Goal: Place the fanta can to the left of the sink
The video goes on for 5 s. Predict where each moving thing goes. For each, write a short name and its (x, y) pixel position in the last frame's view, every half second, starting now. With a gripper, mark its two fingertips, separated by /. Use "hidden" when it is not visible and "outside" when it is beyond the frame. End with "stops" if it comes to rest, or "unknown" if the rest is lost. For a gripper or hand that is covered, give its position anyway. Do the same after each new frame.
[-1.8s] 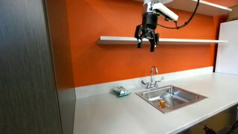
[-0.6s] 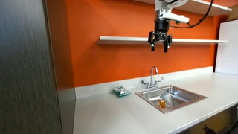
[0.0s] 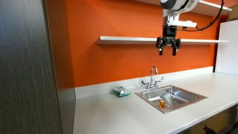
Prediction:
gripper: (173, 56)/(162, 55) (175, 64)/(164, 64) (173, 72)/(162, 72) (173, 80)/(162, 81) (172, 87)/(161, 88) (170, 91)/(160, 92) (168, 94)/(158, 95) (167, 95)/(157, 96) (167, 95)/(157, 97) (168, 97)/(158, 98) (168, 99)/(158, 100)

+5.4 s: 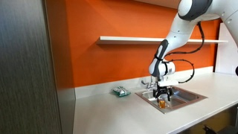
orange Fanta can: (162, 106) (162, 106) (162, 106) (162, 106) (162, 106) (162, 106) (162, 106) (161, 104) (160, 97) (156, 91) (150, 91)
gripper: (168, 101)/(159, 103) (169, 102)/(159, 104) (168, 103)/(158, 104) (167, 103)/(157, 104) (166, 103)/(157, 104) (165, 104)/(158, 106) (165, 105)/(159, 106) (164, 103)/(158, 104) (163, 96)/(157, 97) (160, 90)/(154, 91) (152, 90)/(146, 91)

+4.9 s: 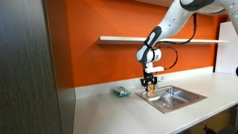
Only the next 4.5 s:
orange Fanta can: (150, 91) (146, 94) (141, 96) (138, 99) stops
gripper: (153, 89)/(147, 91) (144, 92)/(138, 94) (140, 95)/(134, 97) (140, 97)/(135, 99) (141, 96)/(134, 99) (141, 93)/(133, 97) (141, 88)/(132, 91) (141, 86)/(133, 88) (145, 84)/(137, 87) (152, 84)/(143, 86)

